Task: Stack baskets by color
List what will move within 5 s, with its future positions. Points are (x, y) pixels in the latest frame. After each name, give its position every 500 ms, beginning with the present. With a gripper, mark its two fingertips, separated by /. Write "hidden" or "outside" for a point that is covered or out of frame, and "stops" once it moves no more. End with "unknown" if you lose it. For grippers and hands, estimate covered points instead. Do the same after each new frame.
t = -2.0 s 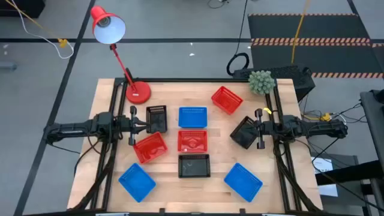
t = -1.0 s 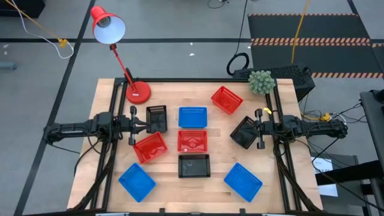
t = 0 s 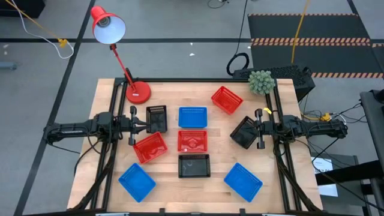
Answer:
robot's left gripper: (151, 125)/(151, 126) (151, 125)/(151, 126) (151, 125)/(151, 126) (151, 125)/(151, 126) (151, 125)/(151, 126) (151, 125)/(151, 126) (150, 123)/(150, 125) (147, 120)/(146, 121) (142, 114)/(142, 115) (142, 104)/(142, 106) (164, 116)/(163, 117)
robot's right gripper: (241, 129)/(241, 129) (241, 129)/(241, 129) (241, 129)/(241, 129) (241, 129)/(241, 129) (242, 128)/(242, 128) (242, 124)/(242, 124) (236, 119)/(236, 119) (234, 118)/(234, 118) (234, 118)/(234, 118) (234, 118)/(234, 118) (230, 120)/(230, 120)

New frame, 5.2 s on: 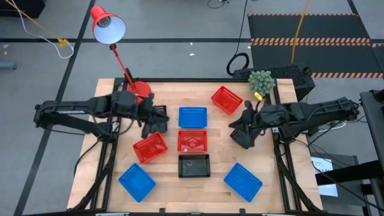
black plastic basket: (247, 133) (247, 133) (247, 133) (247, 133) (247, 133) (247, 133) (247, 133) (254, 136) (243, 136) (233, 134) (225, 133)
robot's left gripper: (170, 118)/(170, 119) (177, 120)/(177, 121) (178, 123)/(177, 124) (177, 126)/(177, 127) (177, 126)/(177, 127) (177, 126)/(177, 127) (177, 126)/(177, 127) (177, 126)/(177, 127) (177, 125)/(177, 126) (180, 125)/(180, 126) (182, 108)/(184, 117)
robot's right gripper: (228, 127)/(228, 127) (234, 142)/(234, 142) (246, 143)/(246, 143) (247, 147)/(246, 144) (248, 146)/(247, 140) (250, 147)/(249, 142) (248, 149)/(247, 145) (245, 148)/(245, 147) (233, 144)/(233, 144) (225, 140)/(225, 140) (218, 140)/(218, 139)

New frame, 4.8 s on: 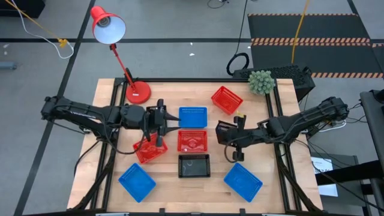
black plastic basket: (229, 134) (220, 131) (212, 133) (210, 135) stops
robot's left gripper: (182, 120)/(182, 127) (185, 115)/(186, 124) (199, 127)/(198, 139) (202, 132)/(200, 144) (204, 133)/(200, 144) (206, 137)/(202, 147) (205, 139)/(202, 145) (204, 142)/(204, 143) (207, 140)/(203, 148) (204, 142)/(202, 147) (204, 145)/(203, 146)
robot's right gripper: (222, 140)/(222, 140) (215, 137)/(215, 137) (208, 143)/(208, 143) (208, 144)/(208, 144) (208, 144)/(208, 144) (208, 147)/(208, 147) (208, 148)/(208, 147) (209, 148)/(208, 147) (207, 147)/(207, 146) (207, 148)/(207, 147) (208, 151)/(208, 149)

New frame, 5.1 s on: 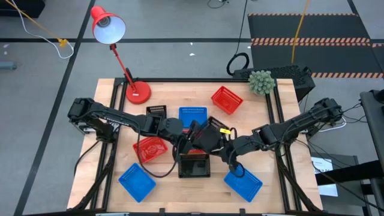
black plastic basket: (211, 136) (209, 140) (206, 145) (205, 148) (204, 153) (204, 159) (204, 159) (204, 156) (204, 151) (204, 151) (199, 162)
robot's left gripper: (203, 147)/(203, 147) (200, 154)/(200, 154) (198, 157)/(198, 157) (192, 161)/(192, 162) (192, 166)/(191, 166) (191, 173)/(191, 173) (193, 171)/(191, 173) (194, 165)/(192, 169) (188, 155)/(186, 165) (173, 149)/(172, 161) (171, 148)/(171, 160)
robot's right gripper: (208, 152)/(207, 150) (213, 160)/(211, 149) (223, 160)/(220, 150) (220, 166)/(216, 155) (215, 165)/(212, 156) (216, 167)/(216, 166) (216, 167)/(216, 167) (216, 165)/(216, 165) (214, 160)/(214, 160) (215, 161)/(215, 160) (208, 173)/(208, 173)

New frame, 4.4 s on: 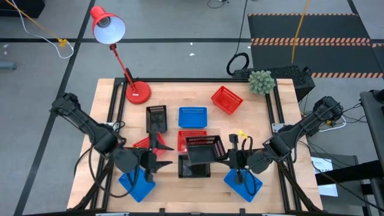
black plastic basket: (205, 149) (200, 160) (194, 170) (190, 175) (191, 174) (192, 169) (194, 166) stops
robot's right gripper: (215, 160)/(215, 160) (210, 170)/(210, 170) (202, 182)/(202, 182) (198, 186)/(198, 186) (199, 185)/(199, 184) (200, 180)/(200, 179) (202, 175)/(202, 174) (202, 173)/(202, 172) (201, 174)/(201, 172) (200, 179)/(200, 172) (206, 184)/(205, 176)

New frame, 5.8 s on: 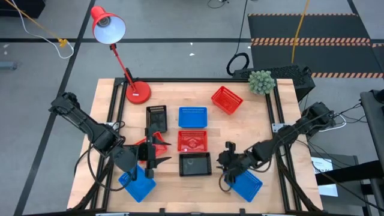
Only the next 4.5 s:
robot's left gripper: (172, 144)/(172, 156) (172, 144)/(172, 156) (172, 144)/(172, 156) (172, 144)/(172, 156) (172, 144)/(172, 156) (172, 144)/(172, 156) (167, 142)/(167, 154) (148, 150)/(150, 160) (151, 155)/(152, 165) (151, 156)/(153, 162)
robot's right gripper: (216, 167)/(216, 161) (212, 165)/(212, 165) (209, 167)/(209, 167) (212, 166)/(212, 166) (211, 161)/(211, 161) (207, 161)/(207, 161) (213, 161)/(213, 161) (222, 162)/(222, 162) stops

